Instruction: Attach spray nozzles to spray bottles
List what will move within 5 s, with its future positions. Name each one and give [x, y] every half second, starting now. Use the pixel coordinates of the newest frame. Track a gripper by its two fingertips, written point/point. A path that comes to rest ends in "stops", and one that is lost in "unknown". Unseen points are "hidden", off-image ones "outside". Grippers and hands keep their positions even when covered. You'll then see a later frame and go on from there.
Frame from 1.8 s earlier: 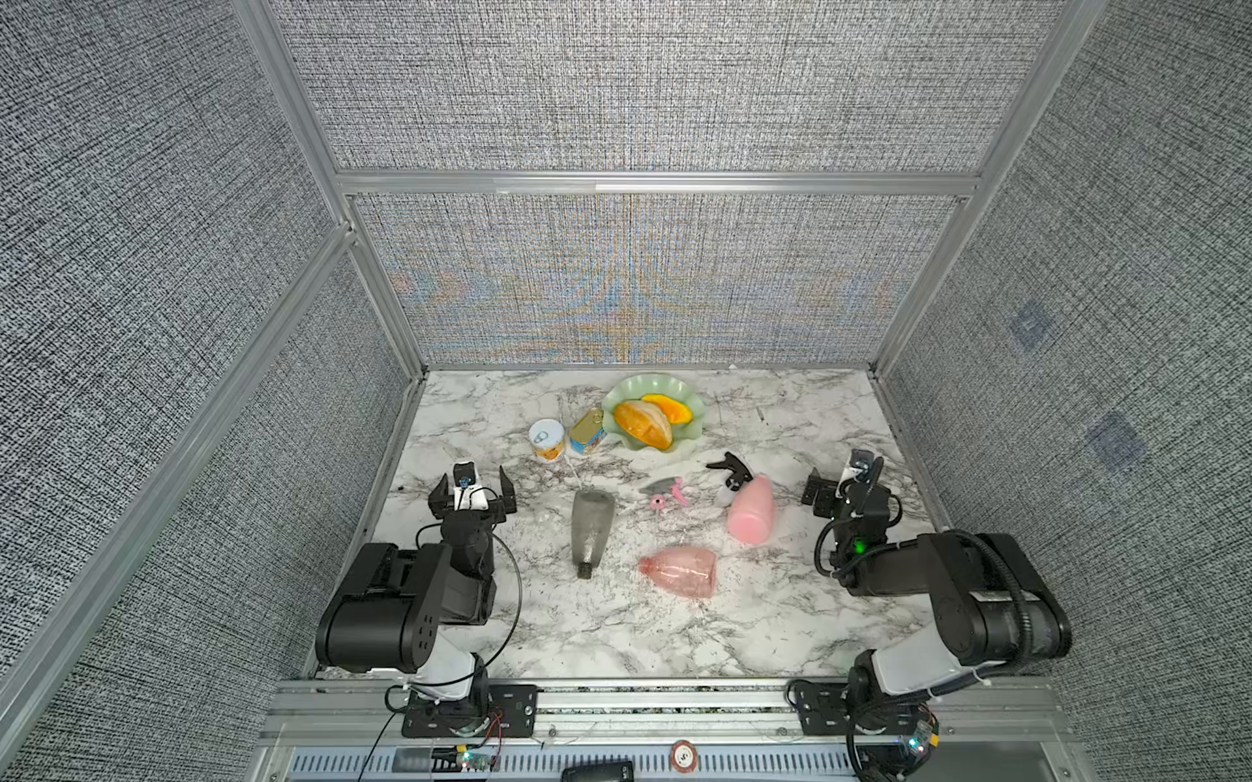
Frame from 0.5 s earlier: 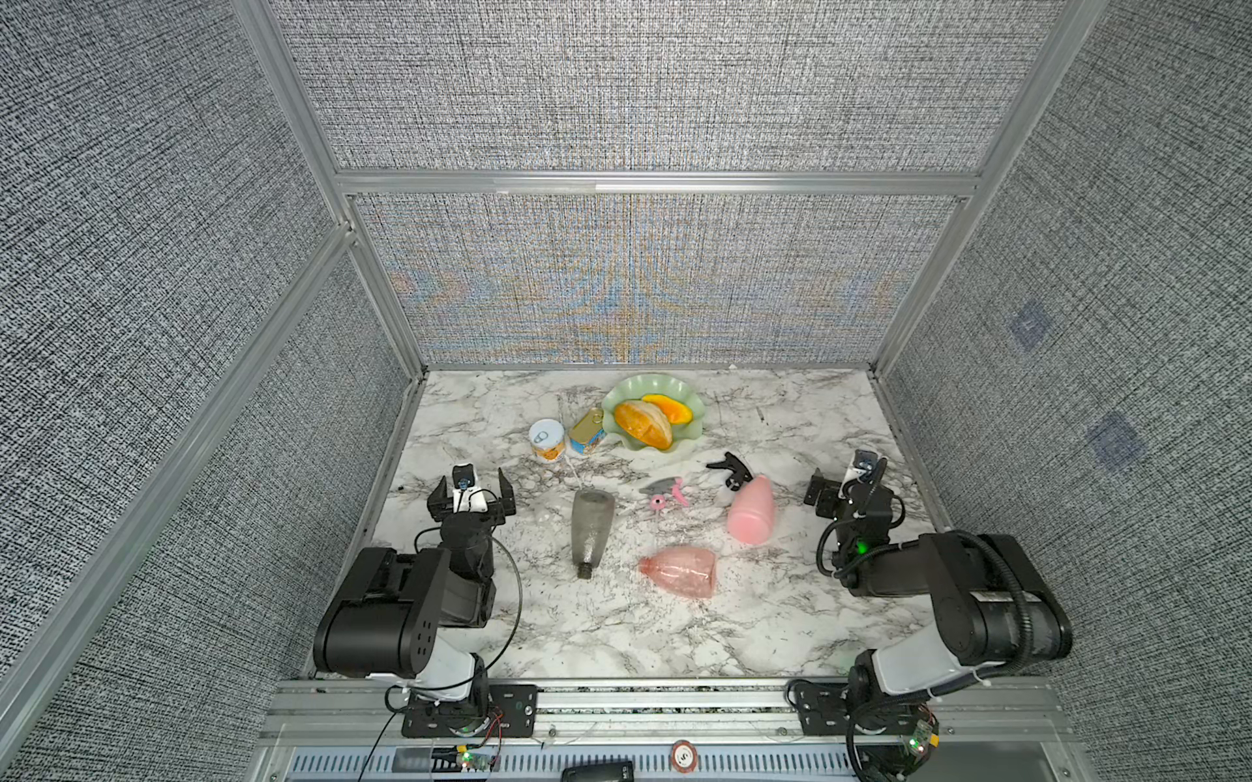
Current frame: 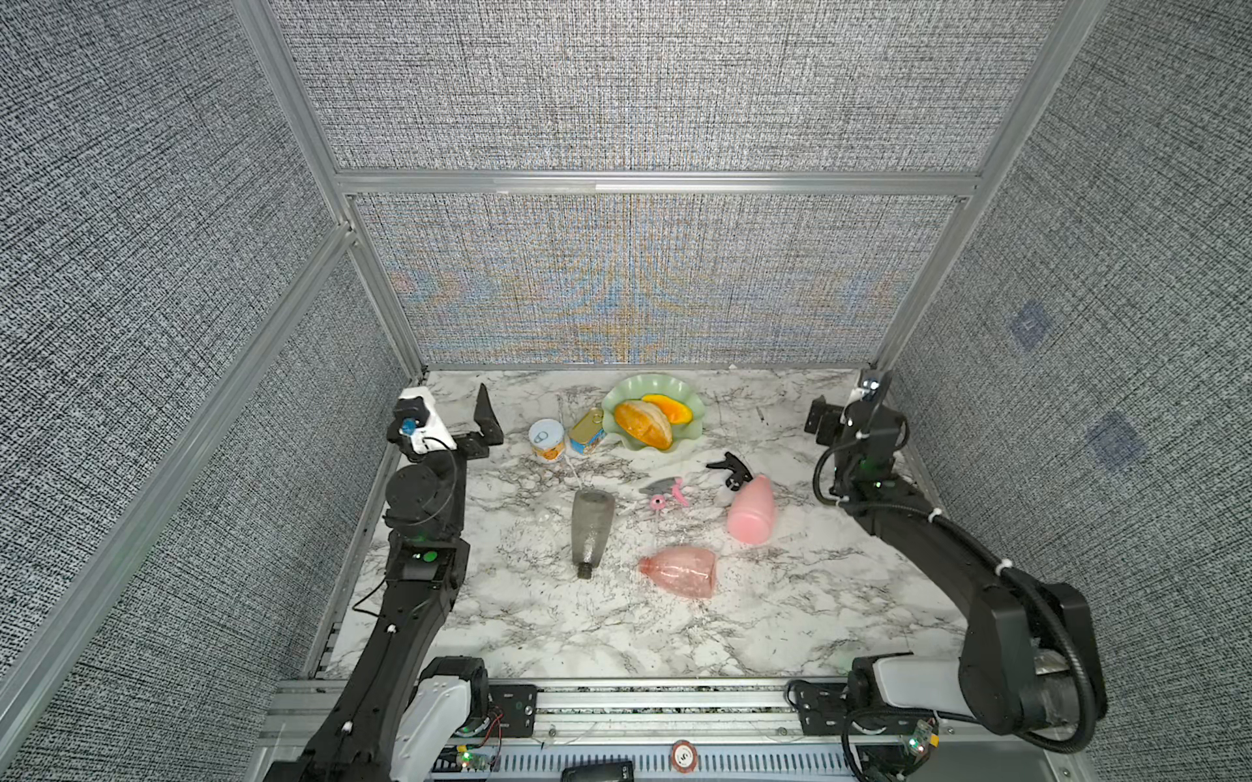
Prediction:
opaque pink spray bottle: [751, 510] [751, 510] [751, 510] [752, 515] [753, 518] [753, 513] [748, 478] [725, 437] [711, 436] [704, 440] [698, 440]
robot's left gripper: [419, 393]/[481, 383] [437, 399]/[482, 375] [515, 419]/[544, 404] [530, 426]/[555, 411] [530, 426]/[555, 412] [533, 428]/[557, 413] [559, 430]/[578, 419] [631, 444]/[659, 467] [681, 456]/[713, 497] [693, 445]/[724, 484] [699, 442]/[729, 478]
robot's right gripper: [827, 392]/[881, 404] [806, 413]/[837, 429] [760, 478]/[793, 499] [742, 488]/[775, 509] [735, 502]/[766, 523] [740, 497]/[770, 516] [729, 458]/[762, 469] [697, 427]/[732, 429] [688, 430]/[723, 427] stops

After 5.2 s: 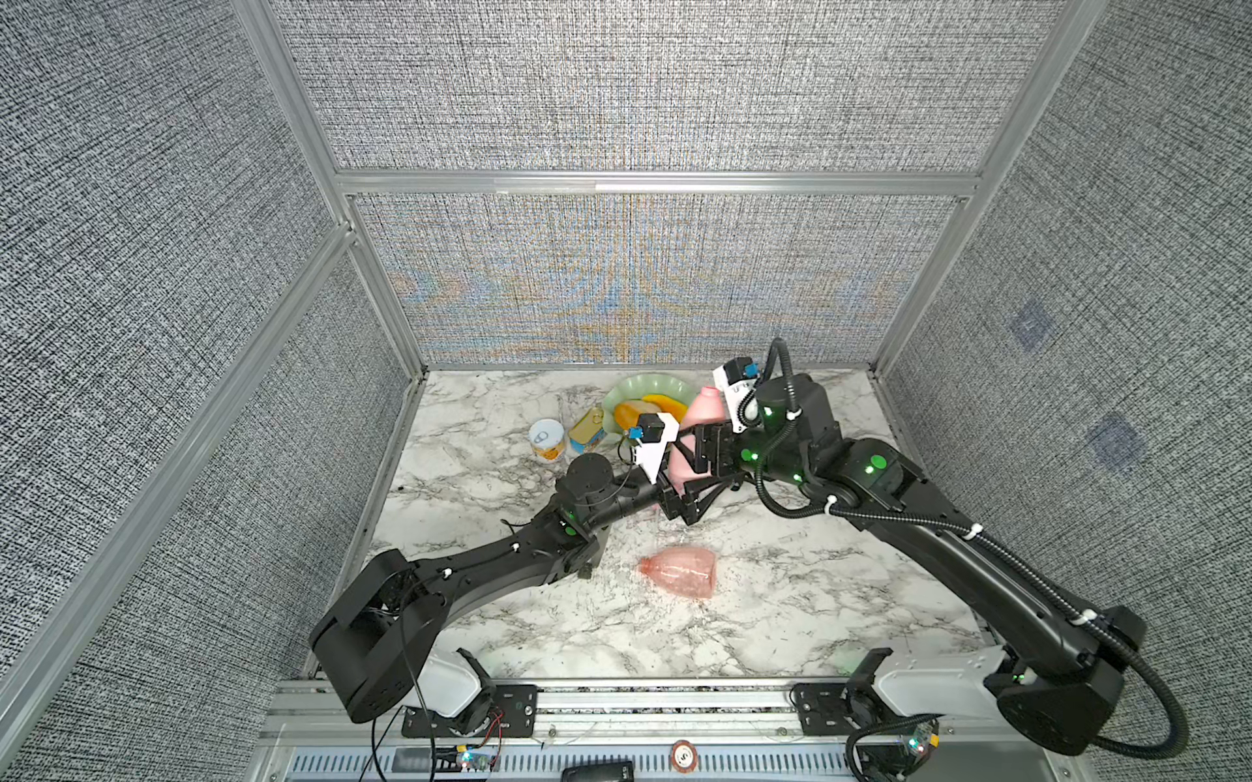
opaque pink spray bottle: [696, 440] [700, 437] [695, 431] [675, 423] [646, 419] [637, 429] [640, 435] [643, 438] [646, 440] stops
black spray nozzle: [732, 469] [732, 469] [732, 469] [732, 469] [732, 469] [732, 469] [735, 471] [736, 465] [737, 456] [732, 434] [732, 336]
robot's left gripper: [698, 438]/[730, 477] [704, 441]/[731, 474] [699, 436]/[726, 467] [670, 414]/[705, 440] [637, 404]/[677, 438] [629, 420]/[668, 457] [635, 424]/[673, 462] [636, 424]/[674, 462] [638, 427]/[675, 464] [637, 432]/[674, 468] [637, 438]/[674, 473]
robot's right gripper: [676, 436]/[712, 429] [678, 434]/[715, 428] [678, 434]/[719, 425] [712, 409]/[757, 404] [759, 441]/[785, 450] [733, 466]/[756, 480] [732, 481]/[747, 492] [730, 477]/[745, 488] [737, 474]/[750, 482] [732, 442]/[745, 448] [734, 348]/[749, 344]

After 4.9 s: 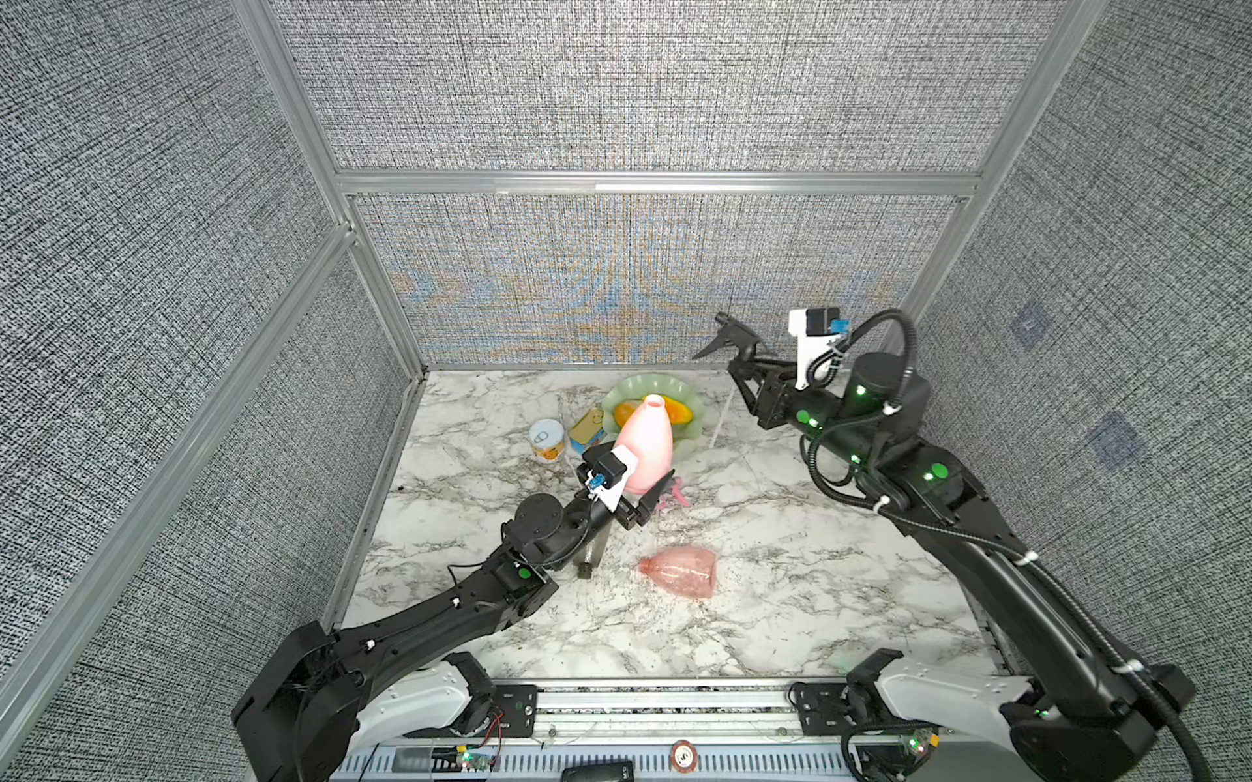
black spray nozzle: [734, 344] [722, 289] [701, 300] [692, 299] [673, 317] [653, 347] [645, 366] [652, 372] [659, 377] [646, 372] [646, 373]
robot's right gripper: [731, 361]/[746, 358] [717, 315]/[732, 305] [695, 329]/[710, 318] [699, 314]/[715, 303] [676, 338]/[691, 327] [648, 386]/[661, 374] [641, 391]/[654, 380] [644, 400]/[656, 389] [641, 406]/[654, 395] [623, 396]/[642, 391] [621, 407]/[648, 397]

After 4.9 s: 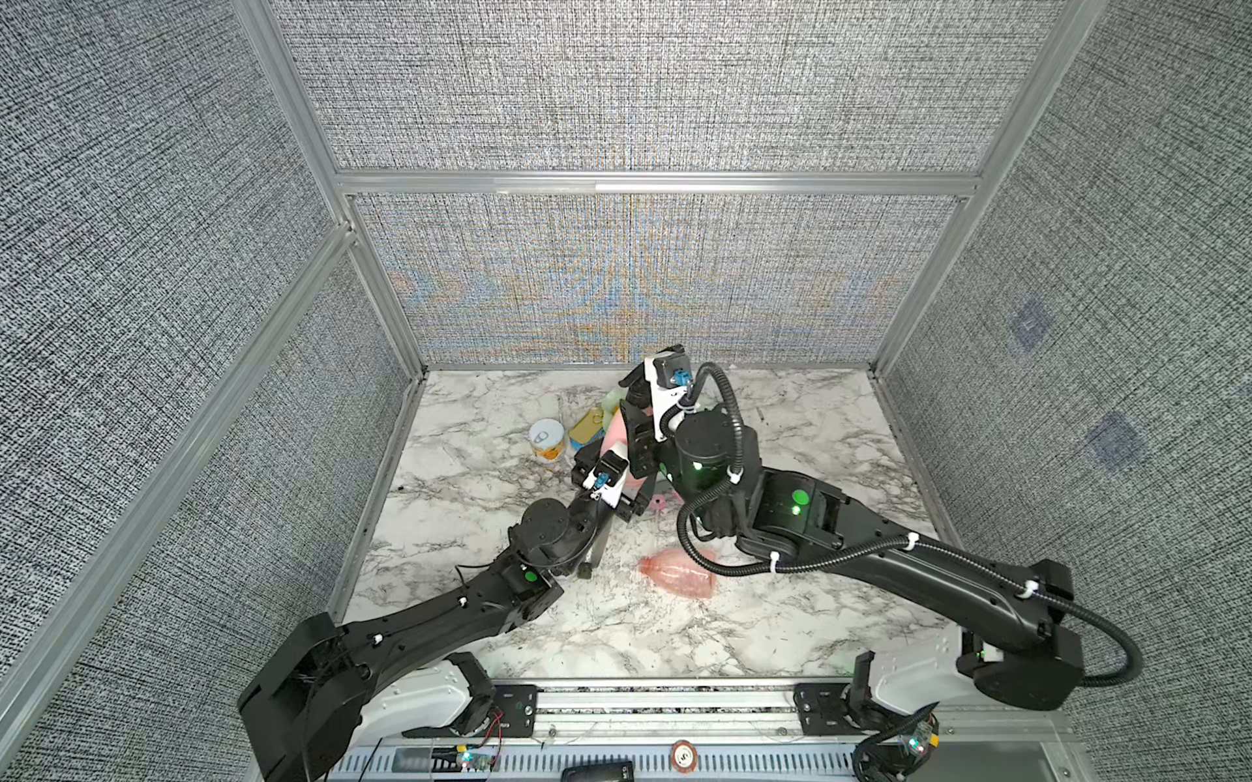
opaque pink spray bottle: [628, 448] [626, 444] [626, 442] [628, 444] [646, 448] [651, 450] [655, 452] [655, 452] [654, 455] [650, 456] [643, 454]
robot's left gripper: [621, 430]/[662, 458] [619, 425]/[661, 453] [616, 423]/[659, 450] [622, 426]/[662, 454] [642, 431]/[678, 464] [651, 434]/[685, 470] [651, 434]/[685, 470] [652, 436]/[686, 471] [650, 441]/[683, 476] [644, 442]/[678, 476] [638, 437]/[674, 467]
robot's right gripper: [621, 404]/[647, 396] [612, 414]/[644, 400] [616, 440]/[649, 419] [679, 448]/[713, 423] [701, 423]/[721, 382] [682, 405]/[686, 371] [669, 395]/[670, 376] [654, 390]/[657, 379] [657, 394]/[661, 386] [652, 400]/[657, 392] [635, 397]/[642, 388]

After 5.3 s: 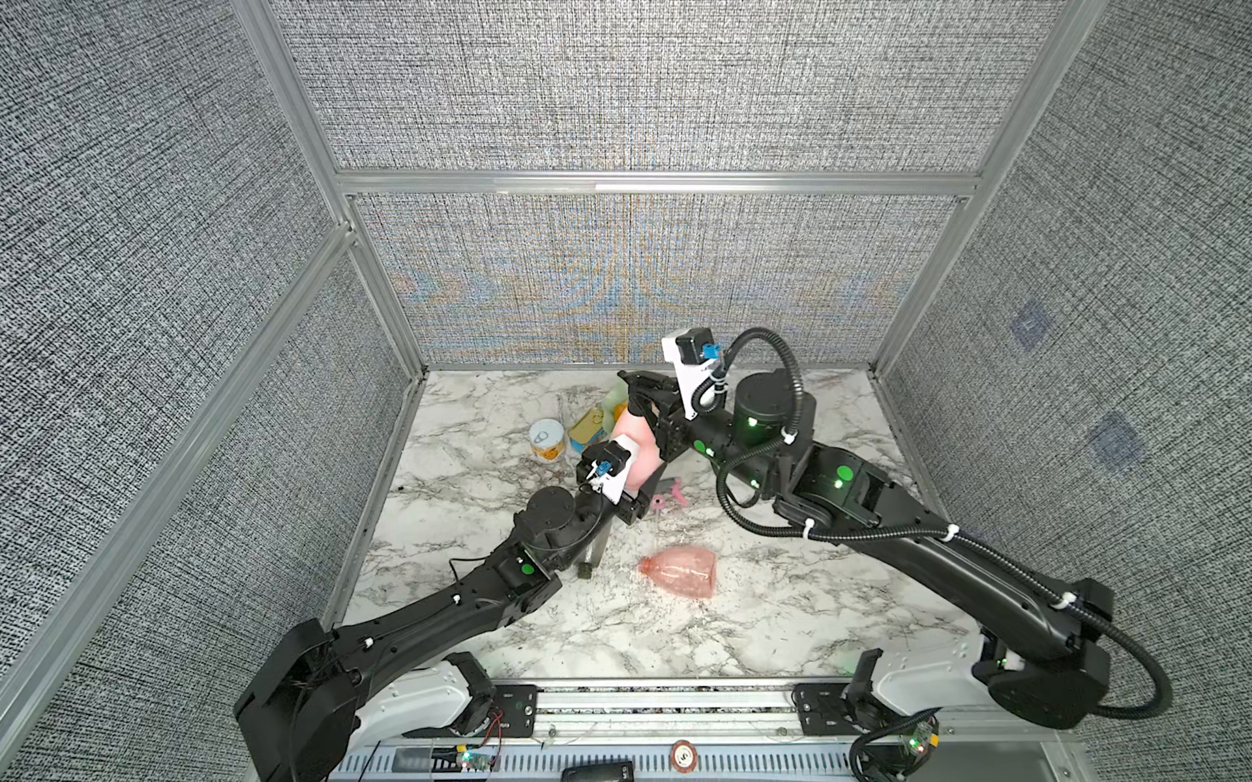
opaque pink spray bottle: [636, 450] [624, 446] [620, 440] [627, 441] [644, 446] [664, 455] [669, 459] [667, 459] [661, 456] [650, 454] [648, 454]
black spray nozzle: [644, 391] [634, 387] [632, 381] [636, 387] [647, 395] [665, 402] [670, 404] [667, 401] [659, 397] [648, 393] [648, 395]
robot's left gripper: [629, 433]/[665, 460] [614, 428]/[651, 451] [613, 418]/[652, 440] [614, 419]/[654, 441] [642, 427]/[677, 458] [667, 440]/[696, 476] [671, 443]/[699, 480] [669, 443]/[697, 479] [660, 442]/[690, 474] [651, 437]/[683, 467] [644, 436]/[677, 466]
robot's right gripper: [630, 392]/[641, 386] [622, 386]/[635, 383] [620, 387]/[650, 379] [629, 397]/[676, 377] [711, 401]/[729, 385] [681, 427]/[685, 398] [665, 421]/[669, 399] [656, 415]/[660, 401] [653, 411]/[662, 399] [644, 404]/[660, 396] [640, 413]/[664, 401]

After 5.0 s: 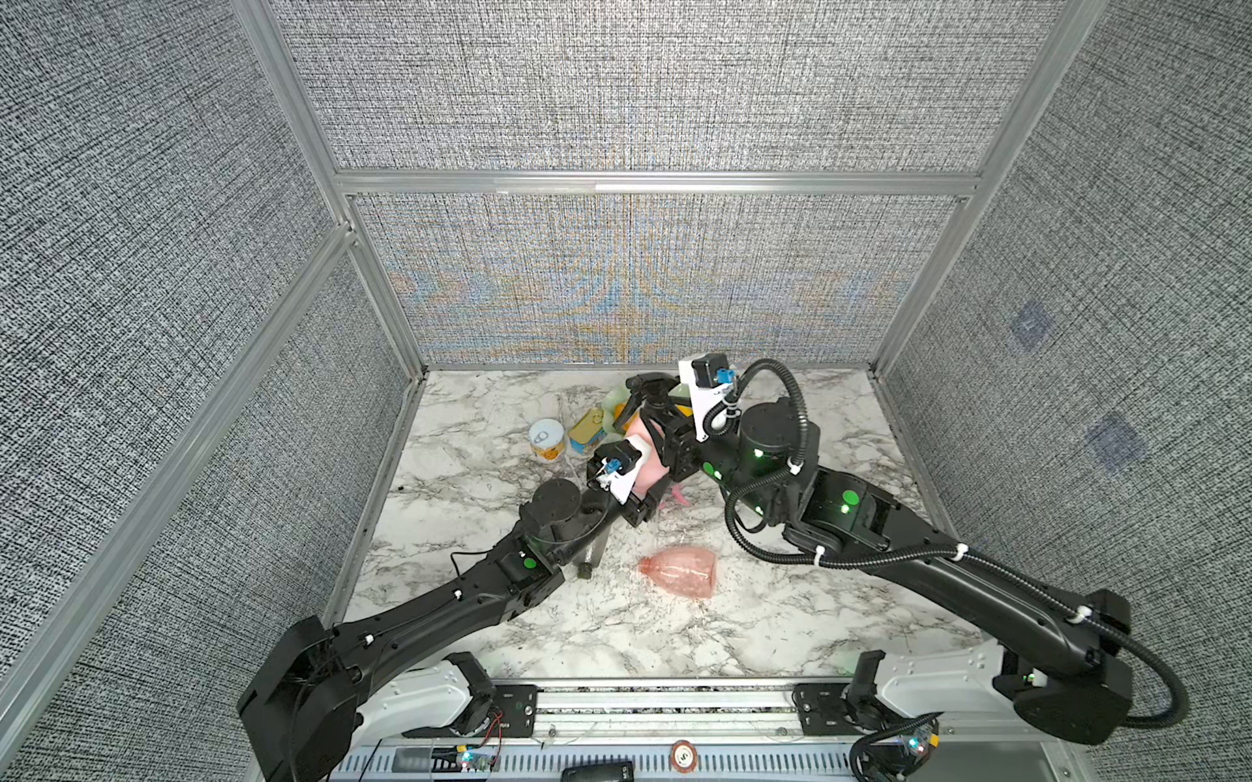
opaque pink spray bottle: [648, 454] [657, 453] [672, 460] [673, 461] [665, 460] [654, 457] [651, 454] [660, 457] stops
robot's left gripper: [644, 437]/[677, 466] [655, 434]/[687, 467] [675, 445]/[701, 482] [680, 450]/[704, 487] [669, 446]/[696, 481] [655, 440]/[685, 471] [651, 435]/[683, 466] [664, 439]/[693, 474] [676, 447]/[701, 484] [678, 452]/[702, 488] [667, 449]/[695, 482]
robot's right gripper: [640, 413]/[664, 401] [686, 429]/[714, 401] [674, 435]/[681, 405] [671, 418]/[673, 410] [653, 418]/[661, 406] [643, 412]/[657, 403] [641, 420]/[670, 404] [685, 431]/[710, 399] [667, 438]/[673, 411] [663, 424]/[666, 414] [653, 420]/[661, 411]

